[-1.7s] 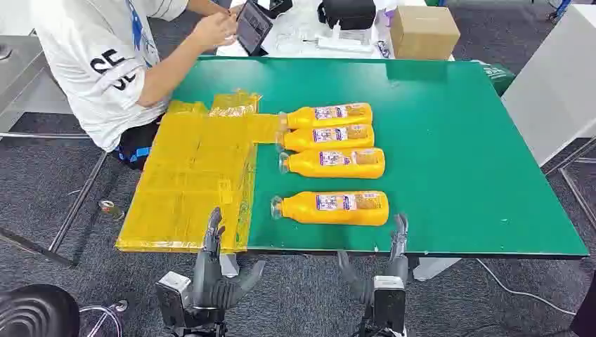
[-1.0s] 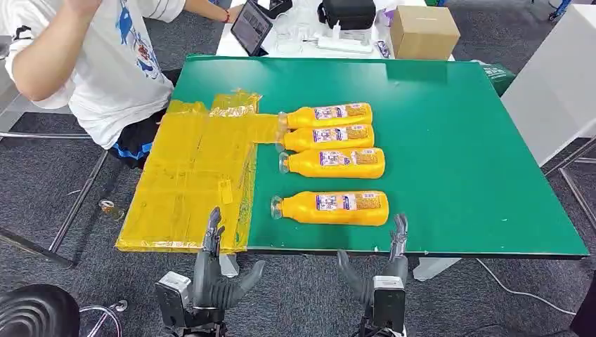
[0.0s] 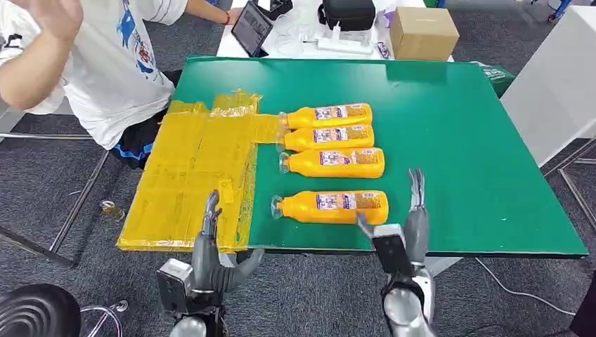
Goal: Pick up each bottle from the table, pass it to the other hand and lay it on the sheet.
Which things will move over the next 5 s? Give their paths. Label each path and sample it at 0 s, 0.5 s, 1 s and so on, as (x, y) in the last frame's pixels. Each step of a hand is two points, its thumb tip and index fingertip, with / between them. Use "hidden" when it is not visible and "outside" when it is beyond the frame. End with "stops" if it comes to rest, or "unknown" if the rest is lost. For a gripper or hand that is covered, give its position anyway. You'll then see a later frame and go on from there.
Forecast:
orange detergent bottle: (332, 208) (332, 208) (332, 208) (334, 207) (338, 206) (341, 197) (340, 195) (334, 198) (322, 173) (355, 156) (327, 186)
left robot hand: (262, 249)/(216, 191) (264, 245)/(221, 189) (267, 241)/(226, 187) (268, 239)/(229, 187) (268, 240)/(230, 189) (269, 240)/(231, 190) (270, 241)/(232, 191) (270, 242)/(233, 192) (268, 241)/(232, 193) (264, 238)/(234, 189) (267, 246)/(239, 199)
right robot hand: (359, 215)/(413, 170) (344, 215)/(379, 167) (330, 214)/(346, 163) (326, 217)/(329, 165) (340, 223)/(338, 172) (356, 225)/(349, 175) (365, 228)/(359, 181) (361, 230)/(359, 187) (342, 213)/(360, 168) (348, 206)/(394, 172) (323, 237)/(364, 200)
human hand on the left: outside outside outside outside (191, 47)/(200, 58) (171, 44)/(180, 55) (158, 44)/(166, 56) (156, 48)/(163, 61) stops

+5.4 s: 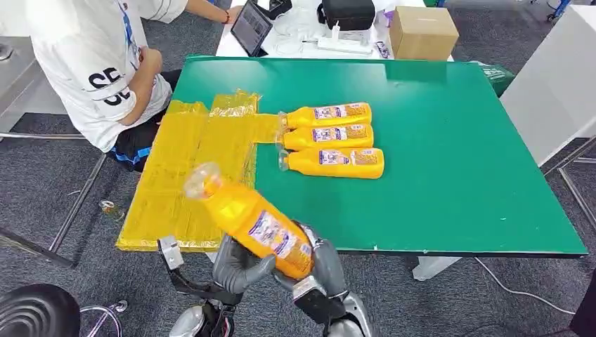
orange detergent bottle: (254, 226) (244, 235) (234, 243) (232, 245) (233, 246) (221, 221) (206, 189) (188, 170) (177, 171) (182, 179) (188, 186)
orange detergent bottle: (334, 163) (334, 163) (334, 163) (334, 163) (334, 163) (336, 162) (337, 162) (345, 177) (356, 202) (356, 205) (355, 208)
left robot hand: (274, 258)/(244, 216) (267, 260)/(245, 214) (260, 263)/(247, 212) (259, 263)/(250, 224) (263, 265)/(250, 224) (241, 240)/(233, 199) (213, 209)/(211, 166) (189, 189)/(192, 148) (182, 188)/(185, 151) (191, 192)/(188, 156) (200, 196)/(192, 161)
right robot hand: (275, 273)/(295, 222) (265, 282)/(282, 230) (255, 291)/(269, 238) (253, 293)/(265, 237) (251, 294)/(262, 228) (304, 271)/(323, 209) (370, 241)/(399, 186) (418, 218)/(456, 171) (425, 209)/(467, 169) (409, 205)/(455, 171) (392, 201)/(444, 174)
human hand on the left: (154, 51)/(161, 63) (154, 52)/(161, 63) (154, 52)/(161, 63) (154, 52)/(162, 64) (155, 53)/(163, 64) (209, 83)/(220, 94) (275, 120)/(291, 132) (323, 159)/(340, 169) (307, 165)/(323, 172) (237, 117)/(256, 122) (168, 70)/(189, 73)

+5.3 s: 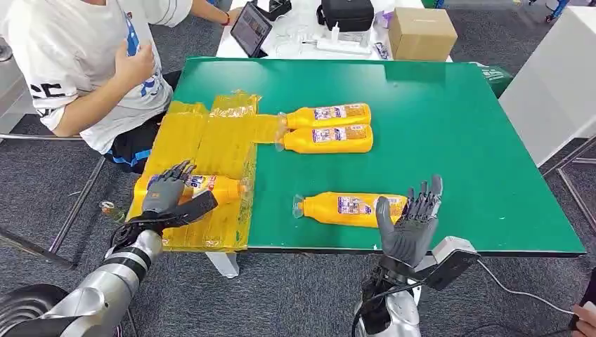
orange detergent bottle: (191, 191) (192, 192) (192, 192) (194, 162) (199, 115) (202, 97) stops
orange detergent bottle: (355, 209) (355, 209) (355, 209) (355, 209) (355, 209) (355, 209) (354, 207) (353, 203) (356, 203) (362, 204) (366, 203)
left robot hand: (205, 198)/(194, 164) (181, 179)/(156, 150) (157, 159)/(118, 137) (164, 155)/(114, 132) (191, 172)/(135, 145) (200, 182)/(144, 153) (208, 185)/(154, 154) (222, 190)/(170, 156) (228, 192)/(179, 157) (230, 193)/(182, 158) (232, 195)/(185, 159)
right robot hand: (383, 198)/(437, 176) (367, 200)/(423, 172) (352, 201)/(410, 169) (340, 214)/(382, 168) (351, 217)/(374, 166) (359, 213)/(378, 166) (357, 214)/(371, 167) (352, 216)/(359, 168) (358, 220)/(359, 172) (370, 224)/(367, 179) (378, 225)/(372, 182)
human hand on the left: (126, 42)/(149, 43) (134, 80)/(152, 84) (143, 117)/(155, 126) (161, 125)/(167, 145) (174, 100)/(184, 114) (171, 76)/(186, 75) (163, 65)/(177, 65) (156, 57)/(167, 66) stops

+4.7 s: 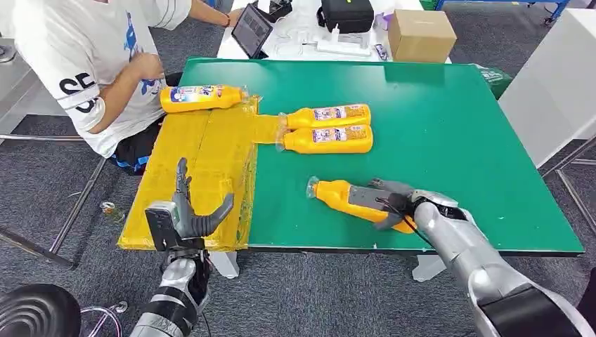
orange detergent bottle: (365, 205) (366, 202) (375, 185) (388, 157) (391, 141) (350, 170) (301, 189) (284, 198) (264, 212) (252, 217) (253, 218)
orange detergent bottle: (327, 139) (327, 139) (330, 146) (336, 159) (342, 175) (347, 199) stops
left robot hand: (231, 194)/(183, 158) (232, 196)/(185, 160) (236, 197)/(193, 160) (241, 198)/(204, 161) (249, 203)/(218, 160) (268, 223)/(243, 158) (287, 239)/(264, 168) (285, 238)/(259, 176) (272, 228)/(252, 177) (269, 221)/(246, 172) (273, 221)/(254, 178)
right robot hand: (375, 226)/(370, 182) (380, 224)/(374, 183) (381, 209)/(390, 172) (380, 185)/(413, 154) (373, 173)/(423, 147) (340, 204)/(380, 178) (300, 223)/(329, 188) (286, 235)/(307, 192) (272, 248)/(287, 201) (262, 253)/(275, 208) (260, 253)/(275, 210)
human hand on the left: (155, 56)/(163, 68) (155, 56)/(163, 67) (190, 83)/(198, 93) (248, 128)/(256, 137) (296, 168)/(305, 176) (302, 186)/(317, 196) outside outside outside outside (152, 8)/(162, 13)

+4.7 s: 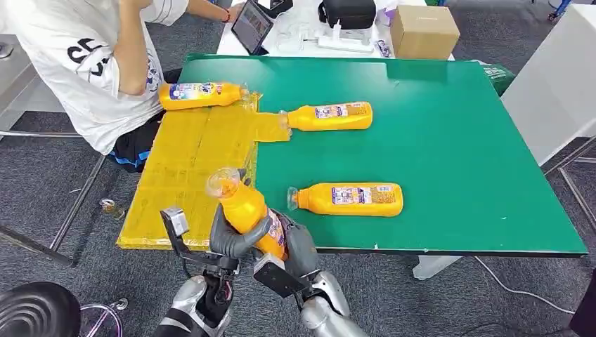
orange detergent bottle: (250, 217) (255, 219) (263, 222) (237, 197) (212, 171) (192, 152) (191, 157) (190, 180) (188, 190) (193, 194) (194, 196)
left robot hand: (270, 220)/(244, 170) (276, 222)/(261, 183) (279, 233)/(276, 193) (258, 203)/(238, 169) (237, 174)/(201, 145) (219, 154)/(179, 126) (212, 175)/(220, 128) (219, 190)/(227, 162) (220, 200)/(223, 171) (224, 206)/(224, 168) (229, 213)/(227, 166)
right robot hand: (260, 253)/(273, 209) (261, 253)/(276, 210) (268, 258)/(284, 221) (284, 245)/(297, 200) (300, 231)/(311, 179) (320, 219)/(331, 158) (355, 213)/(380, 131) (357, 213)/(379, 131) (346, 216)/(362, 136) (336, 222)/(348, 141) (334, 223)/(343, 144)
human hand on the left: outside (152, 8)/(162, 13) (146, 20)/(156, 24) (143, 13)/(153, 16) (139, 6)/(150, 8) (136, 3)/(147, 3) (138, 14)/(146, 13) (148, 20)/(156, 23) (145, 18)/(154, 22) (147, 21)/(156, 24) (150, 27)/(159, 30)

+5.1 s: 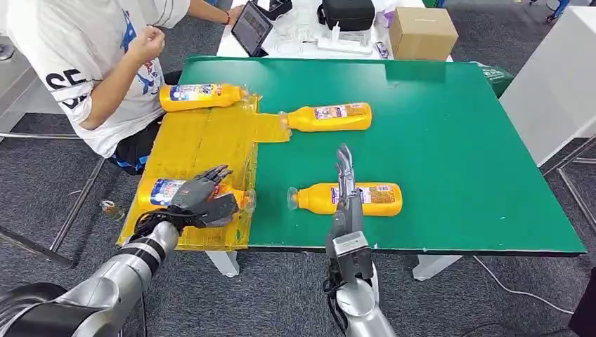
orange detergent bottle: (195, 196) (197, 197) (198, 182) (203, 119) stops
orange detergent bottle: (347, 199) (347, 199) (347, 199) (347, 199) (347, 197) (348, 190) (349, 185) (343, 185) (340, 183) (337, 182) (345, 136)
left robot hand: (230, 214)/(227, 166) (233, 198)/(235, 166) (190, 153)/(134, 120) (196, 160)/(128, 123) (198, 160)/(129, 122) (203, 163)/(137, 124) (208, 164)/(147, 126) (211, 163)/(151, 127) (211, 163)/(151, 126) (212, 165)/(153, 128) (213, 173)/(159, 140)
right robot hand: (333, 223)/(343, 144) (334, 223)/(342, 144) (291, 213)/(316, 162) (337, 198)/(363, 151) (342, 210)/(355, 162) (355, 214)/(360, 166) (370, 224)/(372, 176) (366, 228)/(369, 180) (357, 228)/(366, 182) (352, 227)/(364, 183) (347, 196)/(376, 146)
human hand on the left: (151, 28)/(160, 32) (209, 80)/(223, 88) (147, 165)/(147, 184) (175, 103)/(186, 113) (178, 96)/(190, 109) (181, 96)/(193, 108) (180, 100)/(192, 109) (178, 103)/(189, 110) (175, 101)/(187, 109) (174, 98)/(186, 107) (173, 87)/(188, 97)

